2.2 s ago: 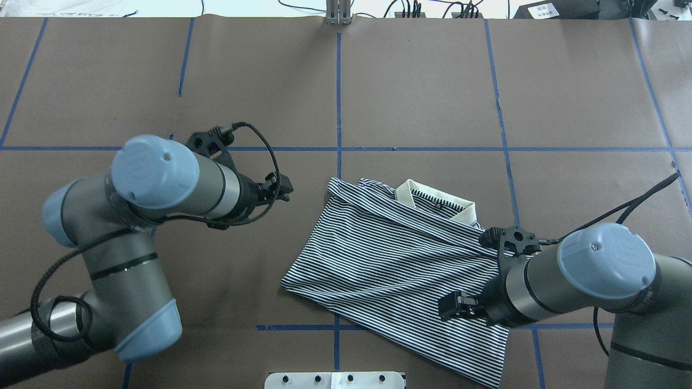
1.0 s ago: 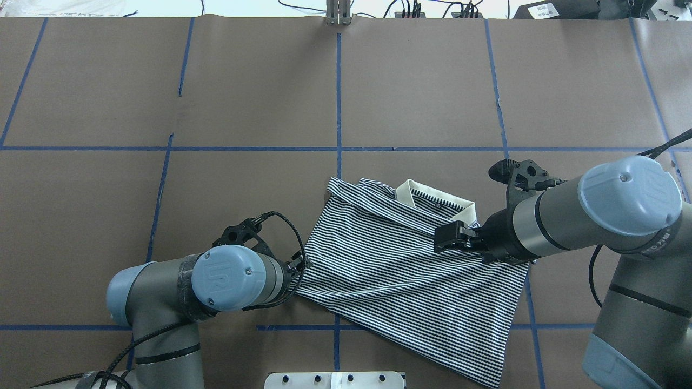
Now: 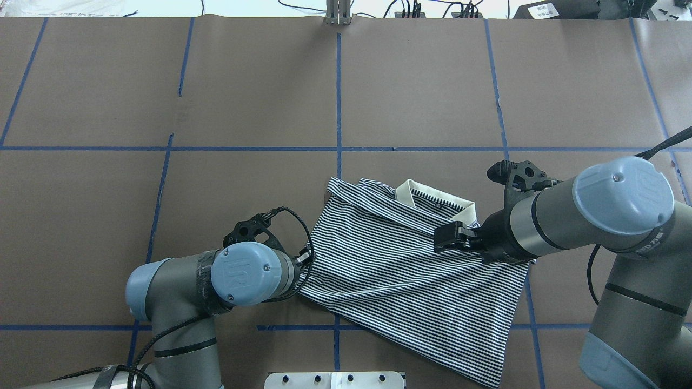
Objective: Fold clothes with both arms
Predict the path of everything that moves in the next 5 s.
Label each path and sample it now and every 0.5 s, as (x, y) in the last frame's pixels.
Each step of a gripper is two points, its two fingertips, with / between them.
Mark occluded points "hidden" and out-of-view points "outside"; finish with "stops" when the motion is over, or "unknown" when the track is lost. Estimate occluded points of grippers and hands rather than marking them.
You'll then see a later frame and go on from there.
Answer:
striped shirt with white collar: (410, 270) (406, 268) (381, 254) (350, 231) (329, 204) (323, 192) stops
robot's left gripper: (282, 281)/(304, 265) (291, 268)/(292, 267) (271, 222)/(272, 222) (256, 147)/(257, 146) (280, 94)/(281, 93) (278, 86)/(285, 83) (262, 77)/(294, 64) (219, 90)/(258, 82) (195, 99)/(237, 93) (193, 107)/(234, 101) (192, 108)/(234, 103)
robot's right gripper: (436, 248)/(480, 258) (436, 248)/(480, 258) (437, 248)/(480, 258) (434, 245)/(477, 255) (430, 239)/(473, 249) (427, 236)/(470, 246) (406, 231)/(449, 238) (371, 230)/(415, 227) (349, 227)/(391, 222) (355, 242)/(396, 235) (358, 252)/(398, 245)

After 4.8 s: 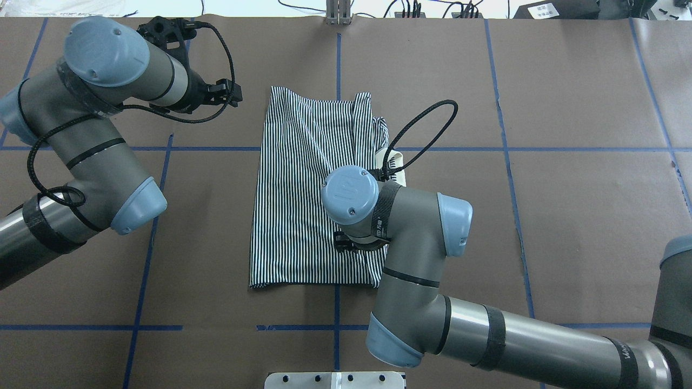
robot's right gripper: (358, 249)/(398, 242) (359, 253)/(399, 246) (364, 255)/(404, 248) (373, 253)/(412, 246) (398, 242)/(437, 235) (448, 226)/(489, 217) (392, 179)/(432, 168) (358, 163)/(395, 152) (368, 173)/(404, 162) (377, 172)/(412, 161) (403, 163)/(439, 151)

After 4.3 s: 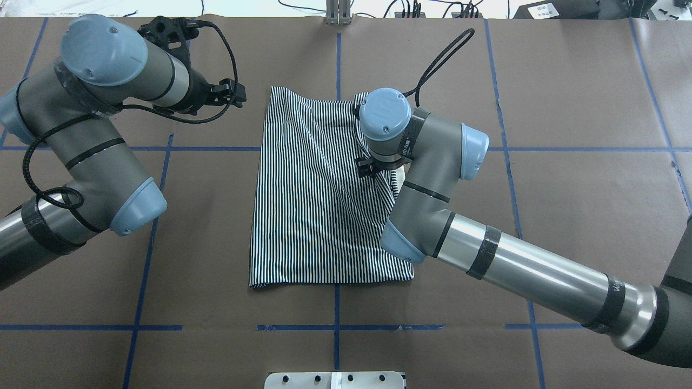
robot's left gripper: (197, 109)/(239, 103) (198, 109)/(240, 103) (200, 109)/(242, 102) (202, 125)/(243, 116) (234, 223)/(270, 199) (250, 278)/(284, 251) (245, 282)/(278, 256) (244, 279)/(272, 257) (252, 277)/(269, 263) (253, 276)/(268, 265) (247, 278)/(266, 264)
robot's right gripper: (374, 174)/(409, 163) (388, 167)/(424, 155) (436, 154)/(472, 141) (425, 140)/(462, 127) (401, 153)/(442, 146) (389, 162)/(431, 157) stops

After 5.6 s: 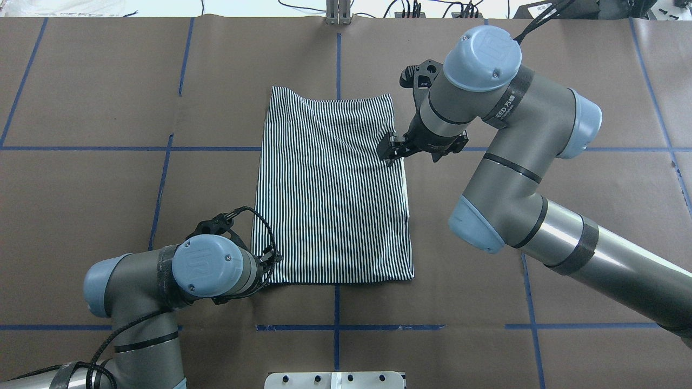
robot's left gripper: (242, 286)/(270, 265) (249, 283)/(267, 270) (258, 277)/(259, 276) stops
robot's right gripper: (389, 163)/(431, 159) (389, 163)/(431, 159) (389, 163)/(431, 159) (373, 191)/(417, 197) (353, 236)/(392, 260) (353, 252)/(385, 281) (359, 257)/(390, 286) (360, 260)/(390, 288) (357, 259)/(388, 287) stops

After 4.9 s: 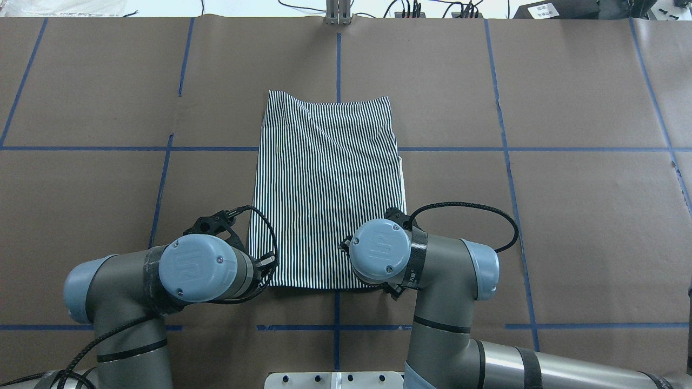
striped shirt with white collar: (330, 197) (330, 197) (330, 197) (330, 197) (330, 197) (328, 212) (324, 236) (327, 227) (327, 207) (326, 196) (325, 186)
robot's left gripper: (255, 278)/(256, 277) (255, 279)/(256, 278) (255, 279)/(256, 278) (256, 279)/(257, 278) (257, 279)/(258, 278) (261, 286)/(263, 285) (264, 327)/(265, 327) (261, 301)/(262, 300) (252, 228)/(253, 227) (250, 193)/(251, 192) (250, 184)/(251, 183)
robot's right gripper: (355, 258)/(385, 286) (359, 262)/(382, 282) (361, 264)/(379, 280) (362, 264)/(369, 271) (360, 265)/(362, 267) (364, 273)/(366, 275) (369, 300)/(371, 302) (373, 270)/(375, 271) (360, 207)/(362, 209) (353, 171)/(355, 172) (348, 148)/(350, 149)

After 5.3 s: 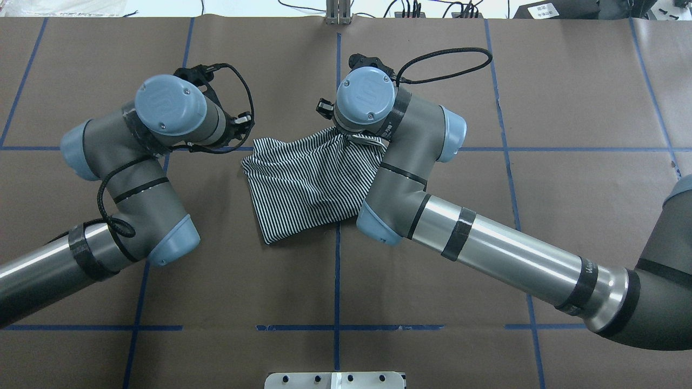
robot's left gripper: (230, 146)/(240, 141) (200, 116)/(234, 104) (171, 103)/(212, 94) (43, 64)/(90, 68) outside outside outside outside stops
robot's right gripper: (341, 124)/(350, 128) (343, 93)/(379, 104) (377, 81)/(416, 87) (506, 78)/(550, 72) (660, 109)/outside outside outside outside outside stops

